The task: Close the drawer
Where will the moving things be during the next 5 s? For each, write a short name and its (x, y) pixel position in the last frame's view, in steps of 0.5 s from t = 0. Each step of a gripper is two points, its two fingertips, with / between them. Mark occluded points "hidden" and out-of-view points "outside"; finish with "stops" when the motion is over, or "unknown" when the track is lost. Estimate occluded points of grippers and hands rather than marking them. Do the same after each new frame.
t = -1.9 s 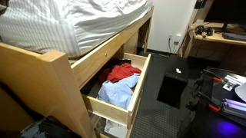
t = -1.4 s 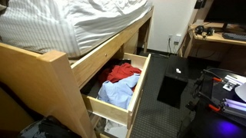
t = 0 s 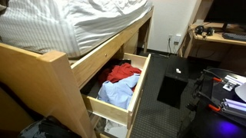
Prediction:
gripper: outside outside (244, 10)/(232, 19) (214, 15)/(196, 20) (217, 19)/(197, 23) (214, 42)/(194, 48) (210, 65)/(191, 71) (209, 71)/(189, 77) (202, 75)/(182, 78) (188, 88)/(170, 86) (183, 90)/(166, 87)

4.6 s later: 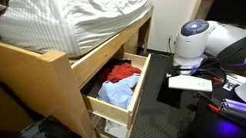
wooden drawer with red and blue clothes: (115, 88) (115, 88) (115, 88) (115, 88) (115, 88) (115, 88) (115, 88) (114, 88) (109, 86) (106, 85) (104, 84)
gripper: (187, 89)/(169, 87) (180, 92)/(163, 88) (183, 103)/(167, 98) (172, 101)/(157, 95) (169, 104)/(154, 97) (158, 102)/(145, 93) (159, 112)/(145, 103) (155, 113)/(141, 103) (139, 110)/(128, 100) (132, 102)/(122, 92) (132, 103)/(123, 93)

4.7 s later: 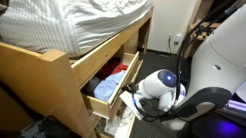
wooden drawer with red and blue clothes: (105, 84) (103, 84) (102, 83) (101, 83) (100, 82) (98, 81) (95, 80) stops
gripper: (132, 103)/(123, 93) (128, 102)/(120, 91) (124, 98)/(117, 87) (122, 98)/(116, 87) (123, 96)/(116, 86) (117, 97)/(110, 87) (118, 99)/(111, 90) (117, 99)/(110, 89) (115, 92)/(108, 82) (115, 91)/(107, 81) (114, 86)/(106, 77)

